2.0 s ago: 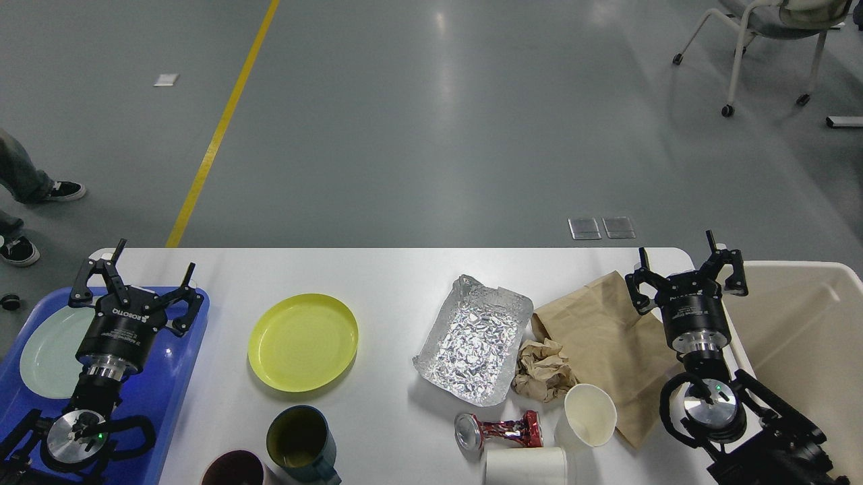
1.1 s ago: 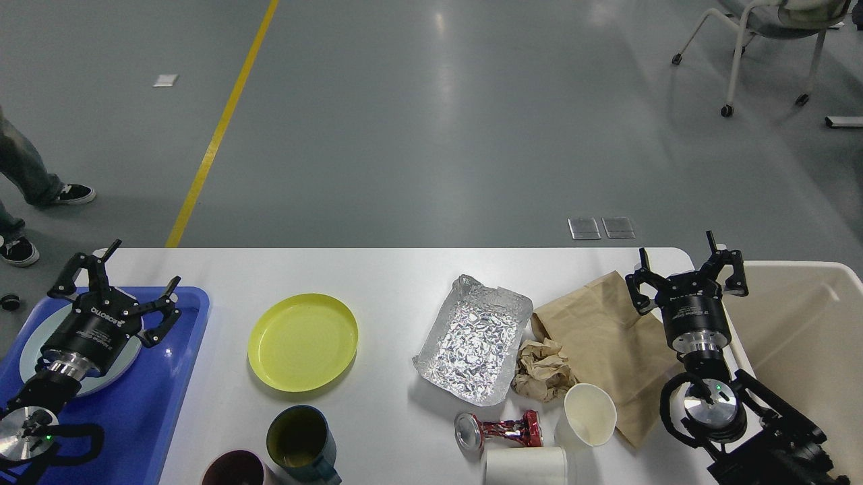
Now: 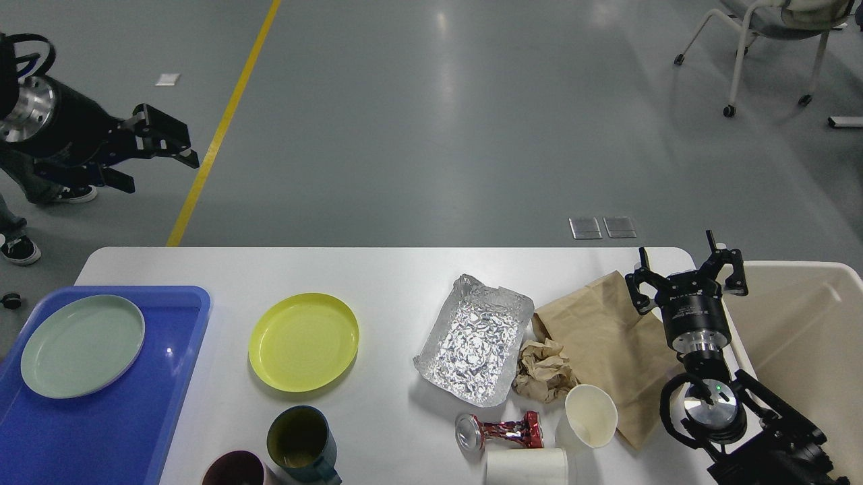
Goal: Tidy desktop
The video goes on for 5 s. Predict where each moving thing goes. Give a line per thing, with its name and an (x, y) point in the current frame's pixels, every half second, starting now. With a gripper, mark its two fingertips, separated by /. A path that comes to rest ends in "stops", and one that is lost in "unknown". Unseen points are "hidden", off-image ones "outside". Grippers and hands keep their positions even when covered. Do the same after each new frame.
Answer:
dark teal mug: (303, 446) (303, 446) (303, 446) (303, 446) (303, 446) (303, 446) (303, 446) (303, 444) (297, 424) (258, 365) (173, 314)
robot's left gripper: (199, 161)/(138, 181) (257, 205)/(172, 205) (311, 256)/(220, 264) (272, 299)/(188, 307) (302, 408)/(241, 409) (290, 420)/(236, 414) (288, 436)/(249, 433) (274, 441)/(274, 441) (273, 429)/(273, 429) (220, 356)/(220, 356) (147, 315)/(147, 315)

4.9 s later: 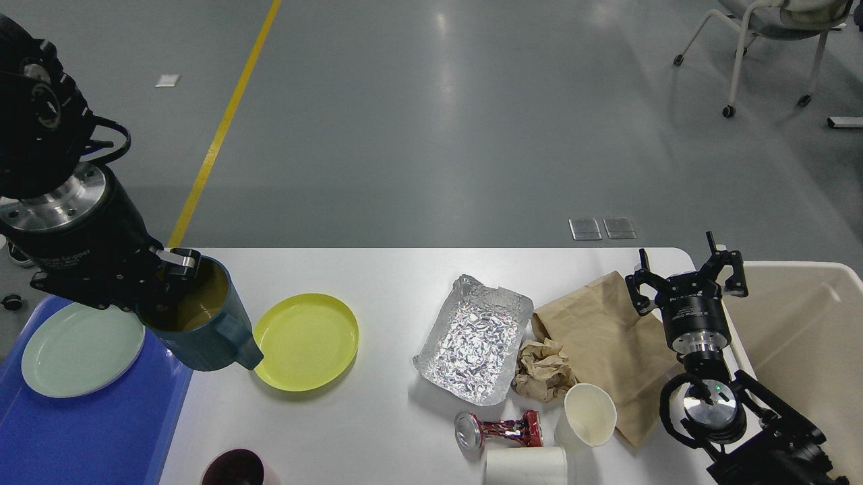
dark teal mug: (202, 315) (91, 318) (37, 382) (3, 433) (4, 459) (6, 465) stops
robot's left gripper: (159, 313)/(159, 313) (35, 328)/(35, 328) outside outside outside outside outside (105, 241)/(18, 251) (245, 265)/(152, 269) (260, 313)/(175, 315) (241, 443)/(178, 435)

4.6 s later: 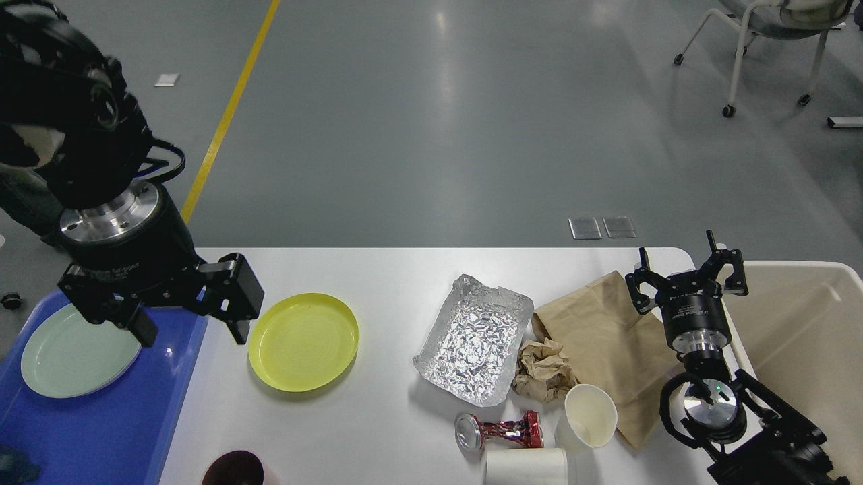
pink mug: (236, 478) (236, 478) (236, 478) (235, 478) (233, 476) (224, 443) (207, 373) (192, 344) (79, 363) (59, 398) (66, 416)
robot's left gripper: (249, 323)/(167, 325) (241, 451)/(180, 442) (228, 472)/(172, 459) (215, 478)/(193, 473) (206, 478)/(206, 478) (205, 453)/(205, 453) (175, 358)/(175, 358) (167, 335)/(167, 335) (38, 361)/(38, 361) (29, 436)/(29, 436) (29, 444)/(29, 444)

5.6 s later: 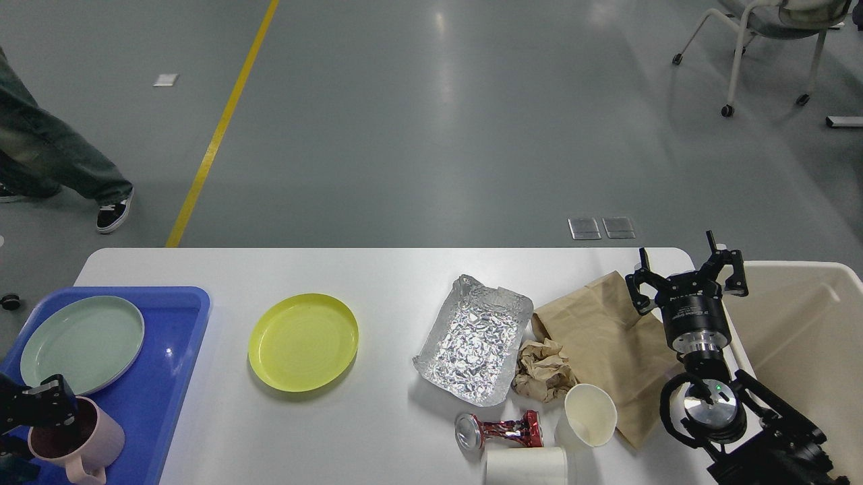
robot's left gripper: (79, 422)/(12, 456) (37, 395)/outside (136, 181)/(49, 184) (220, 203)/(120, 210) (242, 277)/(163, 291) (251, 342)/(190, 366) (253, 355)/(205, 391) (272, 364)/(231, 401) (271, 356)/(237, 388) (266, 369)/(251, 384) (266, 374)/(255, 385)

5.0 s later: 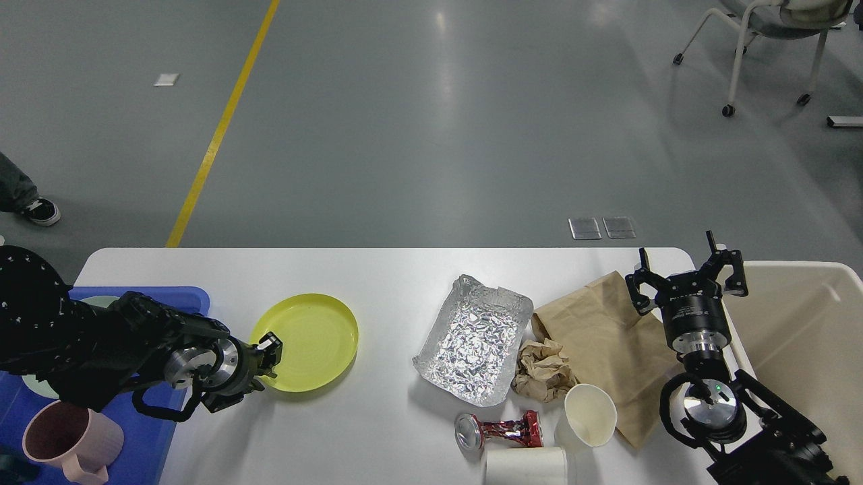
yellow plate: (303, 342) (303, 346) (295, 340) (279, 329) (273, 303) (227, 276) (71, 256) (24, 300) (52, 319) (71, 338) (83, 336)
robot's left gripper: (266, 374)/(255, 385) (262, 385)/(259, 388) (263, 391)/(263, 391) (232, 378)/(232, 378) (184, 301)/(184, 301) (182, 273)/(182, 273) outside outside outside (6, 379)/(6, 379) (52, 358)/(12, 396)

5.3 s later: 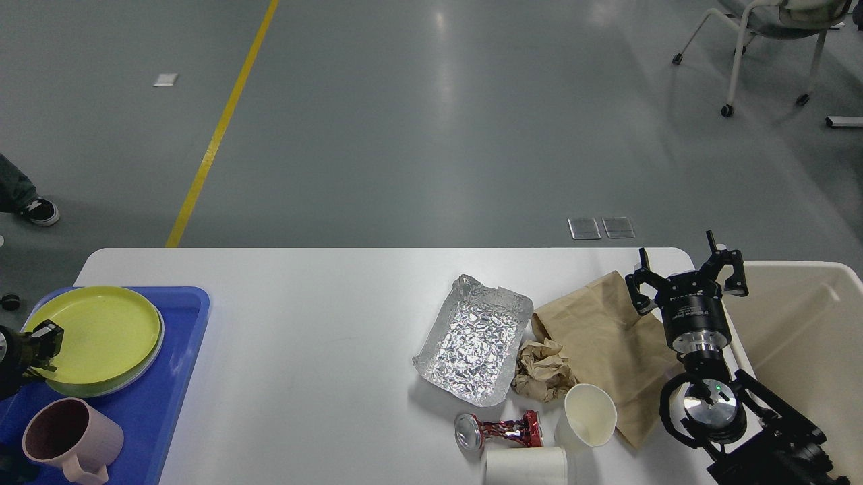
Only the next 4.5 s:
robot's left gripper: (58, 349)/(9, 395) (63, 348)/(15, 394) (40, 251)/outside (100, 42)/(122, 107) (122, 49)/(181, 94) (153, 180)/(211, 207) (155, 223)/(211, 249) (148, 218)/(206, 243) (168, 239)/(227, 260) (166, 239)/(225, 260)

